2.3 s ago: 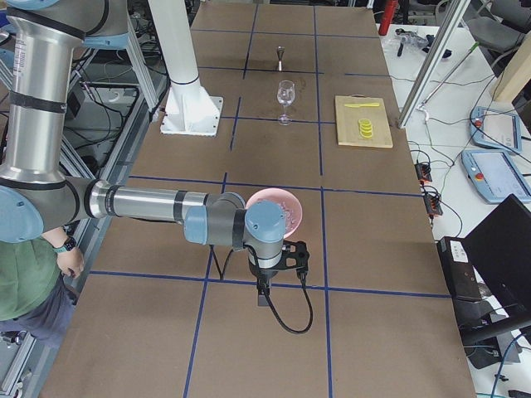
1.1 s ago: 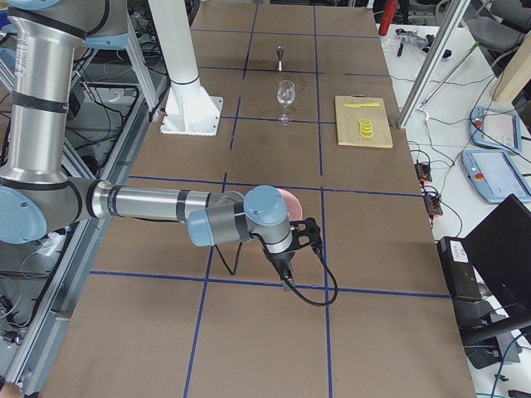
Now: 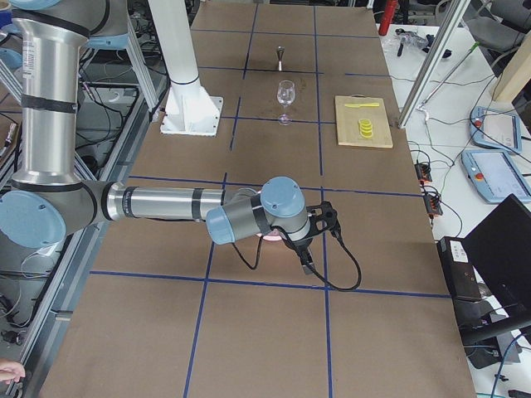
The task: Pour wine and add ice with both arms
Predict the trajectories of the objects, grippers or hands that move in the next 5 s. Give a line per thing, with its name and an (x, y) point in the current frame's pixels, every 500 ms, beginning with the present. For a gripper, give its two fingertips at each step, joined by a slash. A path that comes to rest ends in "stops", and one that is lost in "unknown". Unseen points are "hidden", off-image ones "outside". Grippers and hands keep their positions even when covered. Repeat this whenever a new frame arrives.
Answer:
robot's left gripper: outside (313, 17)/(305, 23) (304, 30)/(297, 38) (291, 39)/(285, 48) (283, 47)/(278, 56) (280, 53)/(276, 61) (279, 59)/(275, 68) (279, 61)/(276, 70) stops

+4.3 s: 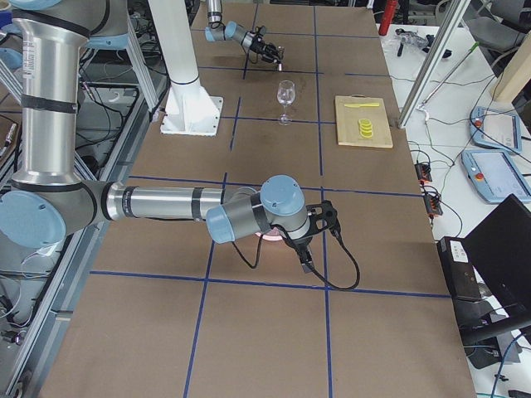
steel jigger: (280, 59) (280, 59) (280, 59) (280, 58) (283, 58) (286, 57) (289, 57) (291, 63) (293, 69) stops
robot's left gripper: (280, 64)/(278, 69) (280, 65)/(278, 69) (280, 65)/(278, 69) (279, 66)/(279, 68) (280, 64)/(279, 66) (282, 60)/(281, 62) (289, 64)/(287, 66) (293, 71)/(291, 73) (294, 75)/(292, 78) (296, 76)/(294, 79) (298, 72)/(296, 76)

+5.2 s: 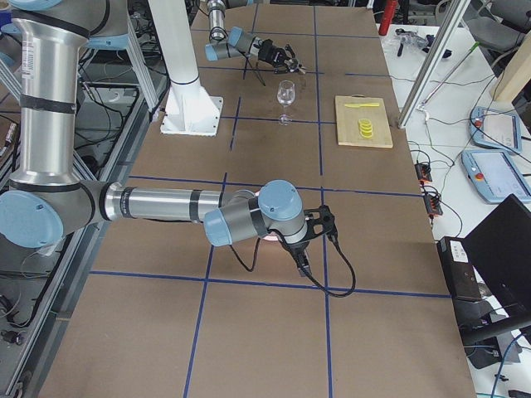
steel jigger: (296, 67) (296, 67) (295, 66) (295, 66) (295, 66) (295, 66) (295, 61) (295, 57) (301, 46) (305, 35) (303, 27)
robot's left gripper: (299, 71)/(297, 76) (298, 72)/(296, 77) (298, 71)/(297, 75) (298, 71)/(296, 75) (297, 71)/(296, 74) (297, 70)/(296, 74) (295, 67)/(294, 71) (296, 61)/(295, 65) (303, 52)/(301, 57) (307, 37)/(305, 41) (302, 30)/(299, 34)

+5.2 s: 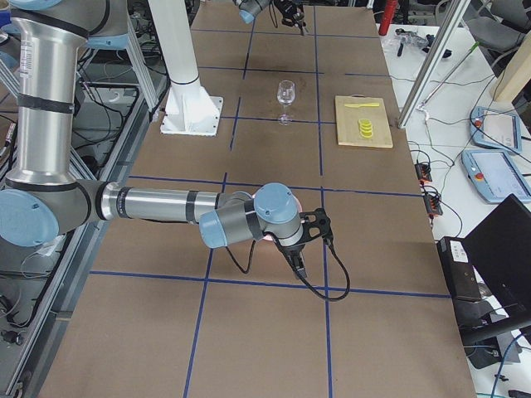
steel jigger: (302, 24) (299, 31) (295, 37) (290, 43) (286, 49) (282, 52) (279, 56) stops
robot's left gripper: (301, 32)/(298, 35) (299, 40)/(296, 41) (295, 47)/(293, 48) (291, 52)/(289, 54) (284, 58)/(283, 60) (280, 63)/(278, 64) (277, 65)/(276, 67) (276, 66)/(275, 68) (276, 66)/(274, 68) (279, 60)/(272, 67) (282, 51)/(276, 58)

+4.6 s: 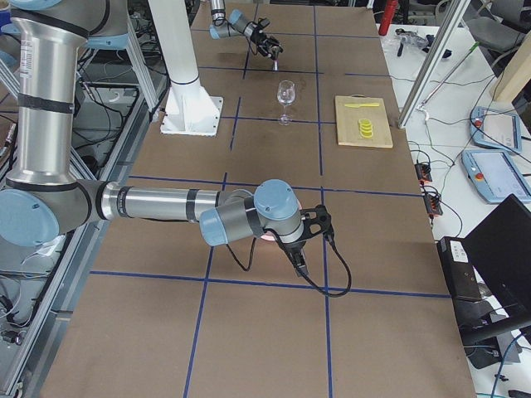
robot's left gripper: (279, 59)/(272, 65) (282, 50)/(276, 57) (285, 46)/(277, 53) (300, 36)/(292, 45) (316, 10)/(309, 22) outside/(309, 1) outside/(296, 3) outside/(286, 6) stops
robot's right gripper: (295, 241)/(303, 269) (295, 241)/(303, 269) (295, 241)/(303, 269) (295, 241)/(303, 269) (295, 241)/(303, 269) (295, 241)/(303, 269) (295, 241)/(303, 270) (296, 240)/(303, 268) (297, 213)/(303, 240) (288, 198)/(295, 221) (278, 199)/(286, 220)

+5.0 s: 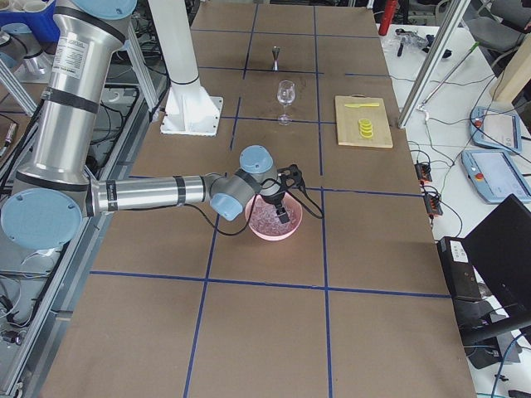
clear ice cube: (279, 223) (279, 223) (279, 223) (279, 219) (279, 213) (281, 192) (284, 151) (287, 111) (287, 89) stops
robot's right gripper: (278, 199)/(286, 220) (272, 204)/(281, 222) (272, 209)/(279, 222) (272, 211)/(278, 224) (274, 213)/(277, 218) (279, 190)/(282, 194) (292, 139)/(294, 144) (291, 99)/(292, 104) (285, 85)/(286, 88) stops

